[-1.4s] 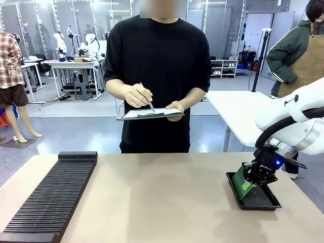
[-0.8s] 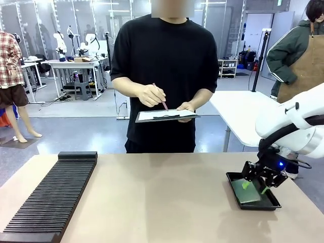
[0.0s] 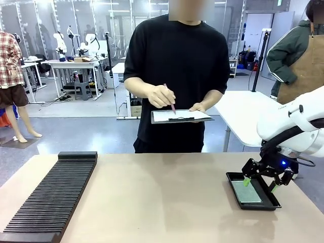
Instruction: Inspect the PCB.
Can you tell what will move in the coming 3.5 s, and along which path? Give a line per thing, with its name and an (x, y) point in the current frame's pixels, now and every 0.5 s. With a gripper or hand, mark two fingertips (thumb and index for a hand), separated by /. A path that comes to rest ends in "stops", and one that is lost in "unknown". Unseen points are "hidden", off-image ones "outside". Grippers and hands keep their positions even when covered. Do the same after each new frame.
clipboard with white paper: (180, 116) (168, 117) (168, 120) (168, 119) (171, 121) (160, 121) (148, 116) (157, 114)
pink pen: (170, 99) (171, 102) (148, 104) (133, 97) (129, 97) (127, 94) (129, 86) (139, 87)
hand on the left: (174, 96)/(174, 103) (175, 100)/(175, 106) (152, 102)/(153, 107) (136, 94)/(138, 98) (131, 93)/(133, 98) (129, 90)/(132, 95) (133, 84)/(135, 89) (143, 84)/(146, 88)
hand on the right: (190, 110)/(191, 120) (181, 111)/(183, 119) (178, 111)/(182, 119) (176, 110)/(180, 117) (176, 111)/(181, 117) (170, 111)/(175, 118) (167, 110)/(169, 120) (173, 109)/(175, 119)
robot's right gripper: (269, 190)/(246, 184) (269, 190)/(246, 184) (269, 190)/(246, 184) (274, 173)/(250, 164) (319, 150)/(299, 130) outside outside outside

